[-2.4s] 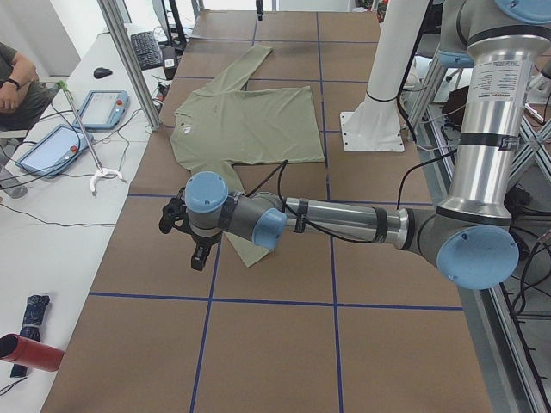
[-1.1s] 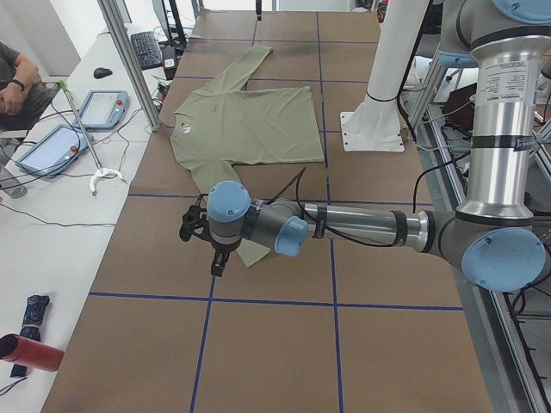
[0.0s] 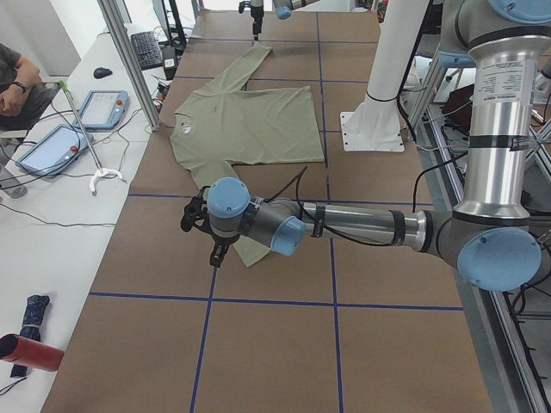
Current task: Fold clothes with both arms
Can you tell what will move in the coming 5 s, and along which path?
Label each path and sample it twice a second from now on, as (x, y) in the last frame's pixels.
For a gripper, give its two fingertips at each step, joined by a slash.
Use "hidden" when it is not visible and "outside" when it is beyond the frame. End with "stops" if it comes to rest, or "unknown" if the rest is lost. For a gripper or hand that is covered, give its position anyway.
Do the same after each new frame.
robot's left gripper: (219, 259)/(231, 231) (218, 258)/(230, 231) (218, 257)/(230, 230) (218, 258)/(230, 230) (218, 257)/(230, 230) (219, 255)/(231, 228) (219, 252)/(231, 224) (219, 252)/(232, 224) (219, 248)/(232, 221) (218, 244)/(231, 217) (218, 243)/(231, 217)
robot's right gripper: (258, 41)/(261, 34) (257, 43)/(260, 36) (254, 46)/(258, 39) (255, 47)/(259, 40) (256, 47)/(260, 41) (257, 48)/(260, 43) (258, 48)/(259, 45) (257, 47)/(257, 46) (248, 47)/(248, 47) (232, 73)/(232, 73) (214, 107)/(214, 107)

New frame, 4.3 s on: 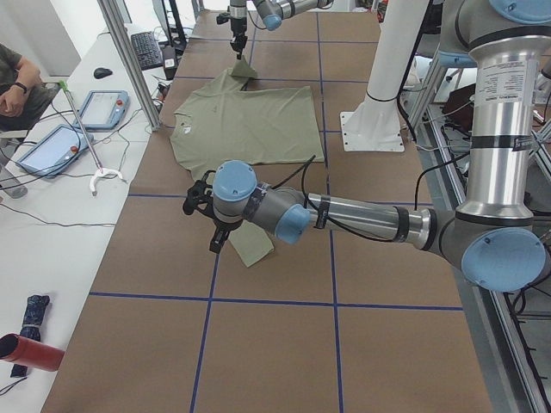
robot's left gripper: (218, 246)/(232, 219) (218, 243)/(231, 217) (218, 244)/(232, 217) (220, 248)/(233, 221) (227, 260)/(238, 234) (238, 270)/(244, 245) (244, 270)/(248, 249) (245, 269)/(249, 251) (247, 268)/(250, 253) (249, 260)/(249, 259) (256, 224)/(256, 224)
robot's right gripper: (240, 60)/(240, 59) (219, 92)/(219, 92) (214, 122)/(214, 121) (218, 134)/(220, 133) (218, 139)/(227, 135) (215, 123)/(228, 120) (216, 117)/(229, 114) (216, 117)/(229, 114) (218, 116)/(230, 114) (218, 116)/(231, 114) (223, 103)/(235, 101)

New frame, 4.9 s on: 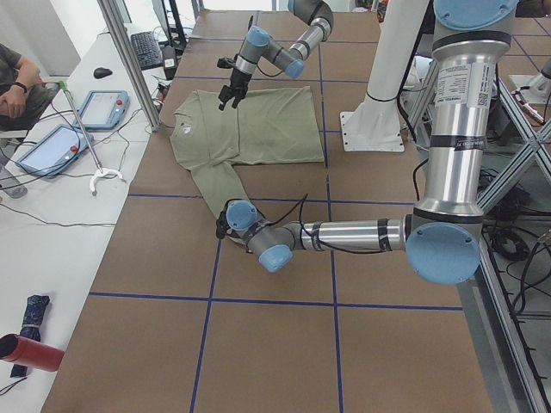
olive green long-sleeve shirt: (243, 139) (244, 134) (245, 130) stops
robot's left gripper: (256, 240)/(256, 240) (241, 166)/(241, 166) (233, 94)/(233, 93) (226, 68)/(226, 67) (224, 72)/(223, 70) (234, 67)/(229, 50) (254, 79)/(247, 59) (265, 86)/(259, 65) (268, 88)/(261, 68) (268, 90)/(261, 70) (269, 93)/(262, 72)
robot's right gripper: (221, 110)/(233, 108) (225, 82)/(235, 80) (229, 50)/(236, 46) (236, 35)/(241, 32) (238, 34)/(243, 30) (241, 39)/(247, 36) (264, 57)/(270, 54) (285, 73)/(293, 70) (296, 87)/(305, 84) stops

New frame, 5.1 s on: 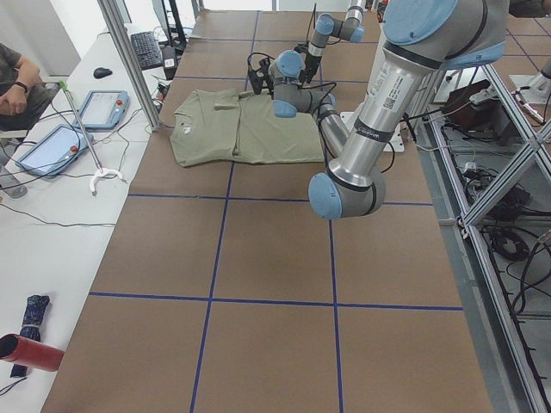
robot's left gripper: (269, 93)/(262, 73) (269, 93)/(262, 73) (269, 93)/(262, 73) (270, 95)/(263, 74) (295, 111)/(286, 94) (318, 143)/(309, 128) (323, 156)/(315, 143) (328, 160)/(321, 150) (329, 161)/(322, 151) (328, 160)/(323, 151) (325, 155)/(324, 154)
robot's right gripper: (300, 88)/(308, 83) (301, 90)/(308, 85) (304, 89)/(305, 88) (307, 88)/(307, 88) (315, 84)/(315, 84) (319, 82)/(319, 82) stops

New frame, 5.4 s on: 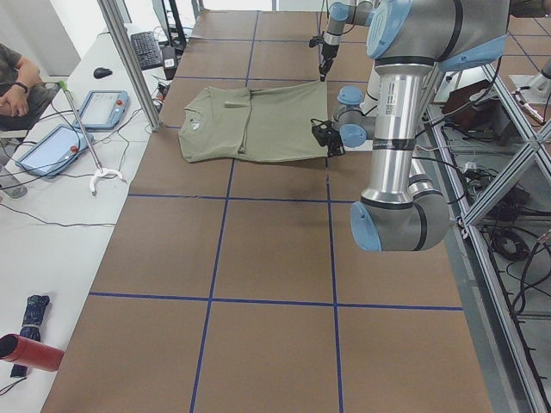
olive green long-sleeve shirt: (257, 122) (264, 122) (261, 122) (251, 123) (243, 123) (238, 123) (234, 123) stops
robot's left gripper: (329, 156)/(329, 156) (338, 154)/(337, 154) (334, 134)/(333, 133) (284, 117)/(284, 117) (239, 127)/(238, 127) (216, 143)/(216, 143) (205, 148)/(205, 147) (200, 151)/(200, 151) (199, 155)/(199, 154) (195, 160)/(194, 151) (193, 160)/(192, 149)
robot's right gripper: (323, 81)/(323, 81) (335, 83)/(335, 83) (327, 78)/(327, 78) (298, 71)/(299, 71) (255, 71)/(255, 71) (225, 76)/(226, 76) (218, 80)/(218, 79) (217, 81)/(218, 81) (216, 82)/(217, 80) (218, 81)/(222, 76) (243, 84)/(250, 79)

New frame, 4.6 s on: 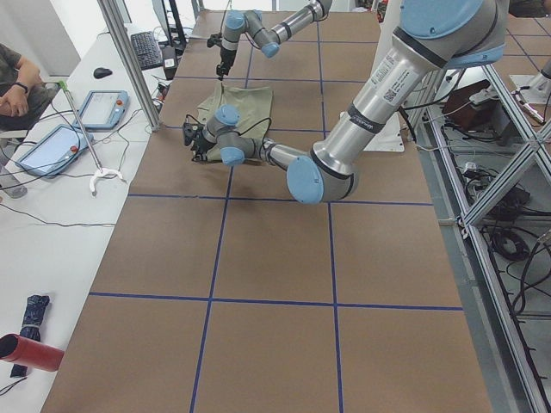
olive green long-sleeve shirt: (233, 123) (233, 123) (233, 123) (233, 123) (235, 122) (239, 120) (259, 114) (279, 108) (288, 106) stops
robot's left gripper: (194, 160)/(193, 150) (193, 159)/(192, 149) (193, 158)/(192, 148) (193, 158)/(192, 148) (193, 158)/(192, 148) (200, 149)/(200, 138) (227, 134)/(226, 123) (249, 128)/(245, 115) (265, 142)/(260, 129) (275, 147)/(270, 135) (277, 148)/(273, 138)
robot's right gripper: (220, 81)/(225, 76) (246, 85)/(253, 81) (260, 90)/(268, 86) (264, 91)/(271, 87) (268, 90)/(269, 89) (280, 81)/(280, 81) (320, 79)/(320, 79) (344, 83)/(346, 81) (327, 80)/(335, 73) (321, 78)/(329, 72) (321, 78)/(329, 72)

